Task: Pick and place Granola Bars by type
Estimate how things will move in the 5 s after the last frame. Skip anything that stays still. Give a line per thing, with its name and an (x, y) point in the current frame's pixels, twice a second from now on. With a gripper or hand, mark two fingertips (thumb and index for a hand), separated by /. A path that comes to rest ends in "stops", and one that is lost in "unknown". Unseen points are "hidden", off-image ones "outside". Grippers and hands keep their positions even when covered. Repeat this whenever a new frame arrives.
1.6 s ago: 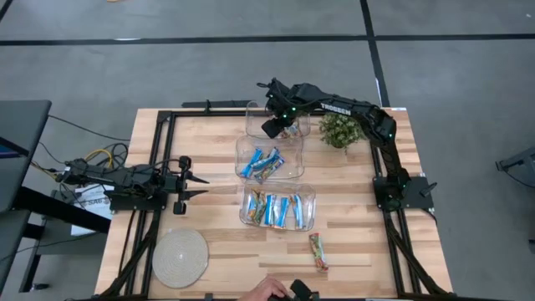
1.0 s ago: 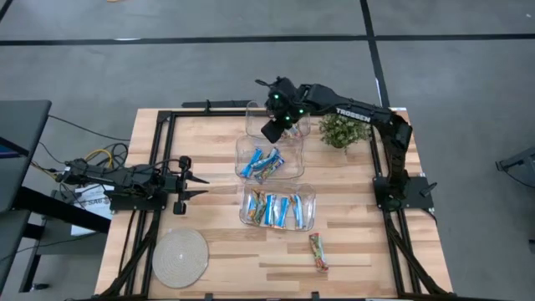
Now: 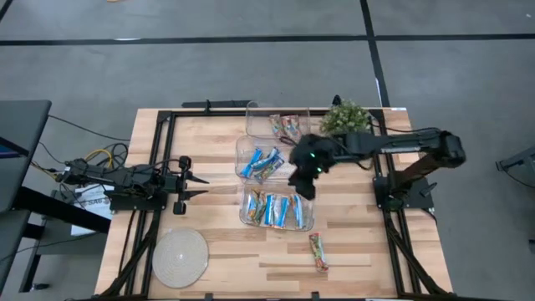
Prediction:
robot's right gripper: (288, 184)/(289, 180) (317, 222)/(318, 218) (337, 242)/(339, 239) (336, 237)/(338, 233) (326, 224)/(328, 221) (327, 225)/(329, 223) (325, 223)/(328, 221) (319, 226)/(322, 224) (325, 254)/(333, 246) (314, 261)/(325, 250) (314, 259)/(324, 249)

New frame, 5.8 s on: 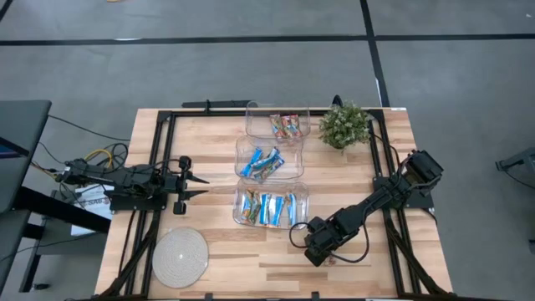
green and red granola bar: (322, 249) (317, 252) (310, 252) (295, 230) (285, 190) (275, 150) (267, 116) (268, 108) (268, 110) (268, 119) (268, 125)
human hand: outside outside outside outside outside outside outside (301, 299)/(307, 296) (298, 297)/(304, 294) (294, 294)/(299, 291) (291, 292)/(296, 288)
robot's right gripper: (322, 252)/(324, 249) (319, 256)/(320, 255) (315, 259)/(315, 258) (295, 236)/(294, 235) (285, 209)/(285, 208) (273, 157)/(274, 156) (264, 117)/(264, 117) (263, 107)/(263, 107) (267, 117)/(268, 116) (269, 123)/(270, 123) (269, 123)/(271, 121)

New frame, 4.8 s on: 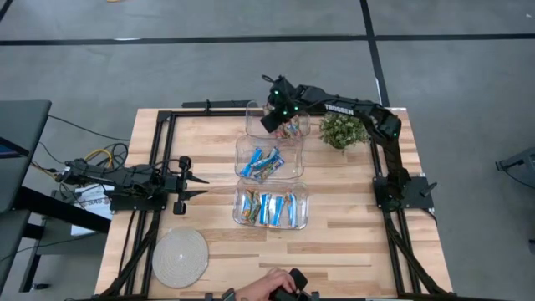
robot's right gripper: (269, 122)/(270, 122) (268, 123)/(271, 121) (266, 124)/(269, 122) (261, 124)/(263, 121) (282, 149)/(283, 145) (310, 180)/(309, 176) (330, 205)/(328, 200) (340, 213)/(337, 208) (341, 213)/(338, 208) (338, 204)/(335, 200) (338, 202)/(336, 197)

